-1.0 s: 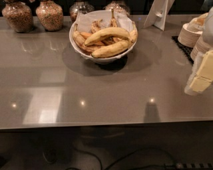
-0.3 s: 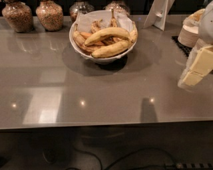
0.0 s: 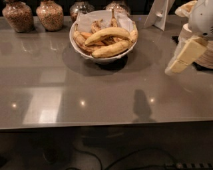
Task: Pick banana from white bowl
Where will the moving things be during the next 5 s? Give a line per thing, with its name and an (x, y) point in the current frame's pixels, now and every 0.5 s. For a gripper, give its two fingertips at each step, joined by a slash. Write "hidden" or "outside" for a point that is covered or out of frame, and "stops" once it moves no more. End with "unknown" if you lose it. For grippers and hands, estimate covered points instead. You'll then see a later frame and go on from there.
robot gripper: (168, 72)/(177, 12) (145, 57)/(155, 3) (133, 49)/(143, 0) (126, 45)/(136, 0) (119, 41)/(129, 0) (115, 38)/(122, 8) (112, 38)/(117, 16) (111, 39)/(115, 22) (111, 42)/(115, 28) (112, 39)/(115, 28) (112, 36)/(115, 24)

